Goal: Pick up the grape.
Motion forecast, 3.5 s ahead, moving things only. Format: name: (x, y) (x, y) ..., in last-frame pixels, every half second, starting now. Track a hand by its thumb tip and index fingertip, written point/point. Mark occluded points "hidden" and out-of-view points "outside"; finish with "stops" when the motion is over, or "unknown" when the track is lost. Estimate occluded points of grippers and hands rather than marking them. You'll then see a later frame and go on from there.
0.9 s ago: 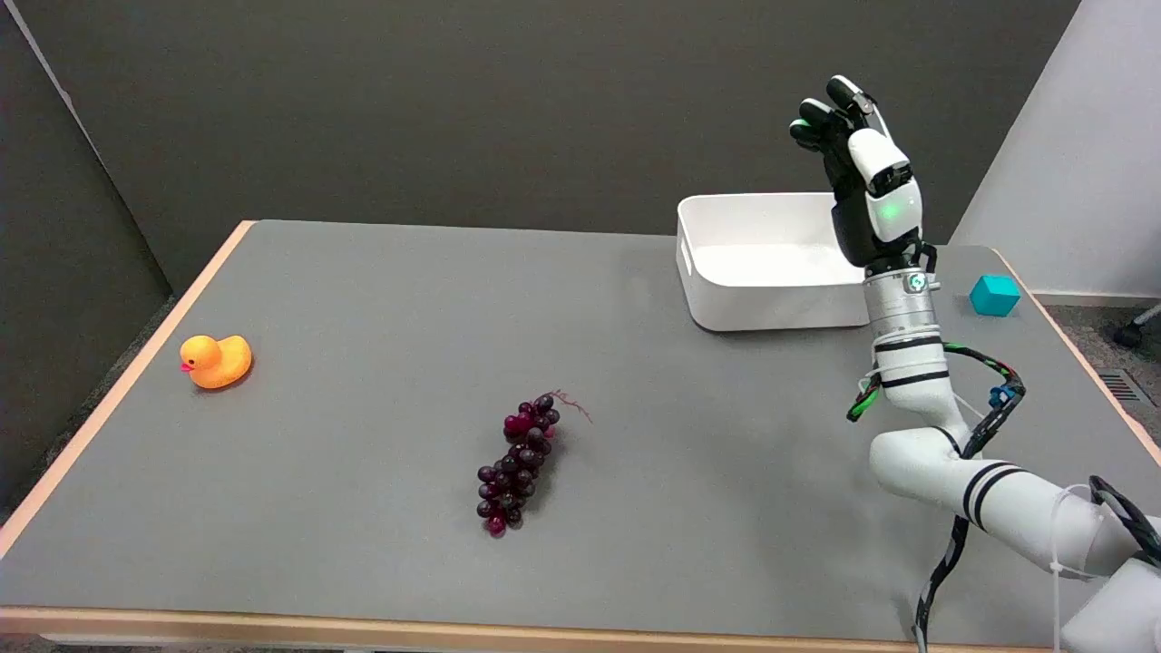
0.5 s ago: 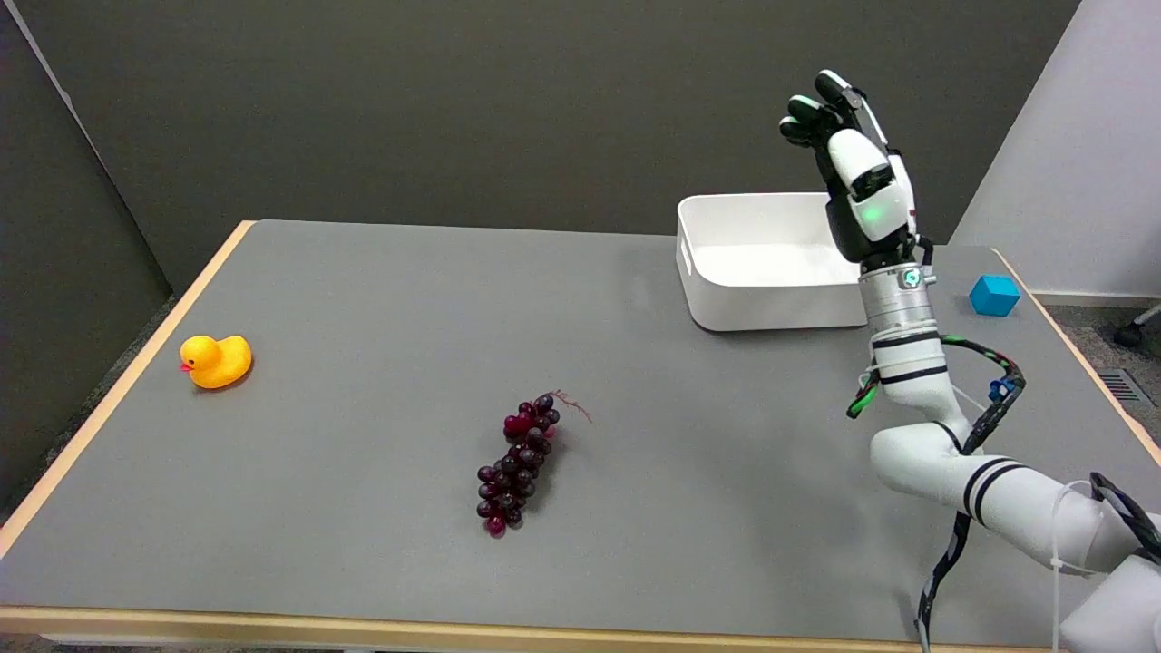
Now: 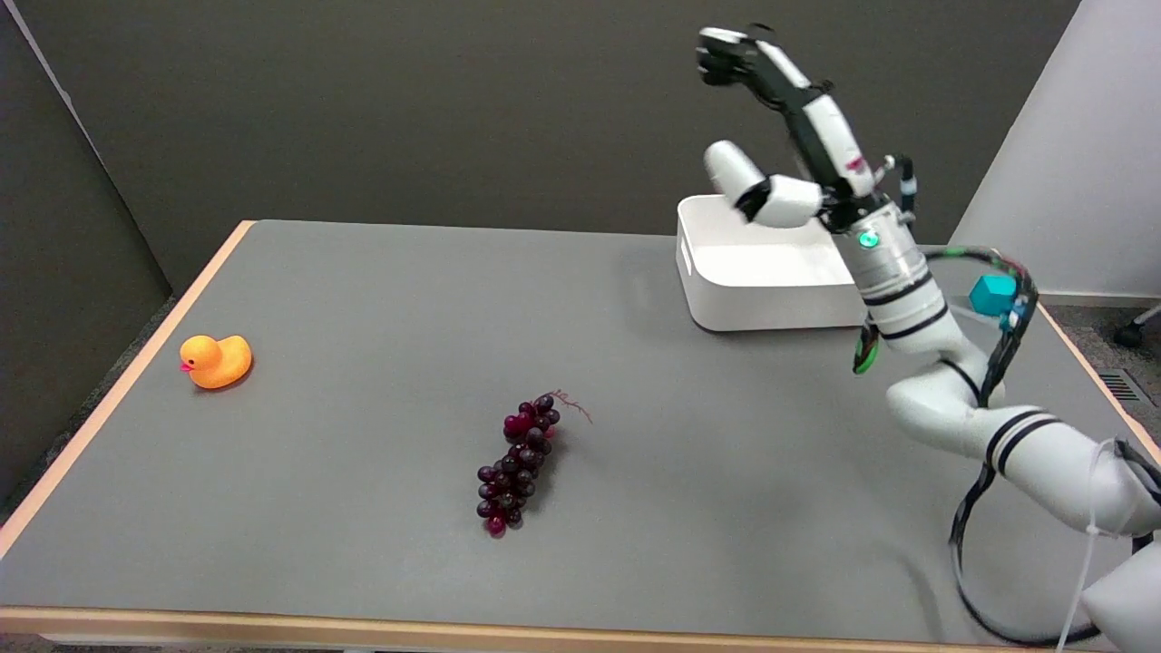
dark purple grape bunch: (517, 463) (517, 463) (517, 463) (517, 463) (517, 463) (517, 463) (515, 453) (518, 433)
white five-fingered robot hand: (715, 149)/(704, 34) (590, 298)/(517, 140) (602, 417)/(501, 305) (598, 477)/(484, 396) (574, 485)/(463, 415) (544, 484)/(439, 421) (523, 459)/(472, 430) (525, 436)/(488, 416)

